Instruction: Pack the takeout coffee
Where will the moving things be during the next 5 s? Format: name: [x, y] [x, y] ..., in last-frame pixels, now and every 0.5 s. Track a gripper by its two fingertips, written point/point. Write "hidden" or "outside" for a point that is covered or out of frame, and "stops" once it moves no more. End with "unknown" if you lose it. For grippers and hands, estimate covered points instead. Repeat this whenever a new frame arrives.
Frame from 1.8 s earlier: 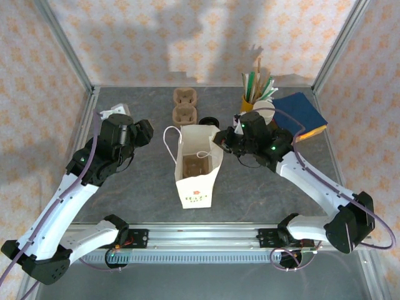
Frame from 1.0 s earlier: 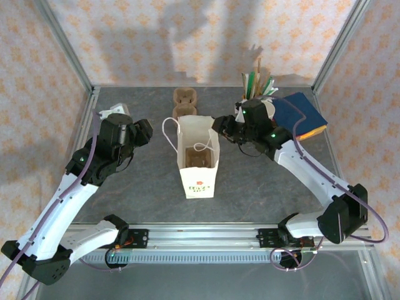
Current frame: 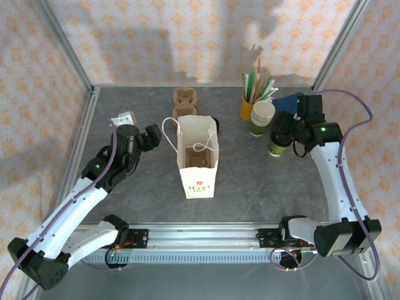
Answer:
robot's left gripper: [133, 133]/[153, 127] [131, 139]/[154, 133] [128, 141]/[152, 135] [128, 141]/[152, 135] [129, 141]/[153, 136] [129, 141]/[154, 136] stops
robot's right gripper: [276, 122]/[295, 131] [278, 134]/[298, 143] [276, 131]/[295, 139] [273, 133]/[291, 139] stops

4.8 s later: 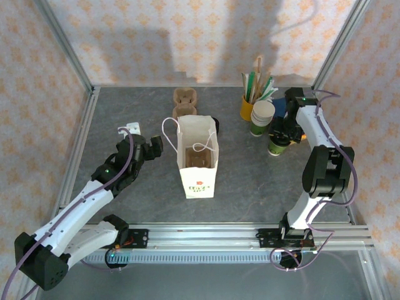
white paper takeout bag: [198, 156] [198, 156] [198, 156] [198, 156] [198, 156] [198, 156] [198, 156] [199, 156] [204, 157] [208, 158] [208, 158]
green coffee cup with black lid: [278, 142] [278, 142] [271, 144] [259, 152] [251, 152] [245, 147] [237, 132] [223, 115] [210, 126] [207, 143] [206, 150]
robot's left gripper: [132, 141]/[155, 138] [132, 141]/[156, 138] [132, 141]/[156, 138] [132, 142]/[156, 138] [132, 142]/[156, 138] [132, 141]/[156, 138] [144, 149]/[163, 148] [160, 167]/[177, 167] [171, 170]/[187, 171] [178, 168]/[194, 168] [176, 165]/[193, 165]
robot's right gripper: [273, 135]/[290, 141] [274, 136]/[288, 140] [267, 138]/[281, 141] [252, 148]/[267, 150] [248, 151]/[265, 153] [247, 151]/[261, 153] [234, 126]/[248, 128] [226, 110]/[241, 112] [212, 122]/[227, 123] [206, 144]/[222, 143] [201, 150]/[217, 148]

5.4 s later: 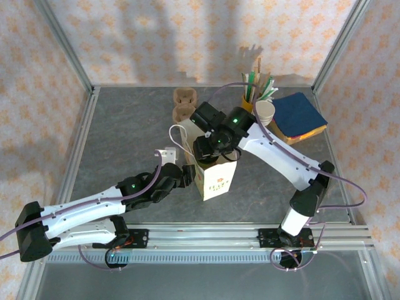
green coffee cup with black lid: [205, 156] [205, 159] [206, 162] [206, 164] stops
robot's right gripper: [201, 153]/[216, 150] [202, 159]/[216, 155] [203, 163]/[217, 158] [205, 167]/[219, 162] [205, 167]/[219, 163] [205, 168]/[219, 164] [205, 168]/[219, 164] [206, 170]/[220, 166] [206, 171]/[220, 167] stops

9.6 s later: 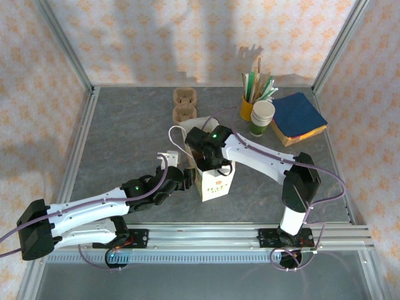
robot's right gripper: [205, 177]/[219, 174] [204, 178]/[221, 173] [204, 178]/[223, 172] [204, 177]/[223, 171] [204, 177]/[223, 171] [204, 177]/[223, 171] [204, 176]/[223, 171] [204, 172]/[223, 167] [202, 167]/[221, 163] [200, 163]/[220, 160] [197, 154]/[217, 151]

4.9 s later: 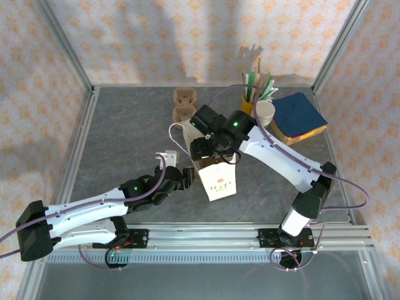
white paper takeout bag: [211, 159] [217, 159] [221, 154] [247, 147] [244, 148] [236, 151] [234, 153] [236, 153] [241, 155] [244, 157] [246, 158]
green coffee cup with black lid: hidden [221, 172] [225, 169] [258, 155] [253, 156] hidden hidden hidden hidden hidden hidden
robot's left gripper: [173, 166]/[191, 168] [172, 166]/[190, 167] [171, 163]/[189, 164] [171, 151]/[189, 150] [173, 151]/[192, 150] [170, 151]/[189, 150] [170, 153]/[189, 152] [188, 152]/[208, 152] [203, 146]/[220, 146] [213, 141]/[225, 141] [219, 144]/[226, 145]
robot's right gripper: [198, 155]/[218, 152] [196, 152]/[216, 149] [201, 138]/[222, 137] [228, 104]/[250, 109] [220, 106]/[242, 110] [211, 120]/[230, 124] [212, 119]/[230, 124] [214, 123]/[233, 129] [221, 124]/[240, 130] [225, 128]/[244, 134] [231, 130]/[248, 138]

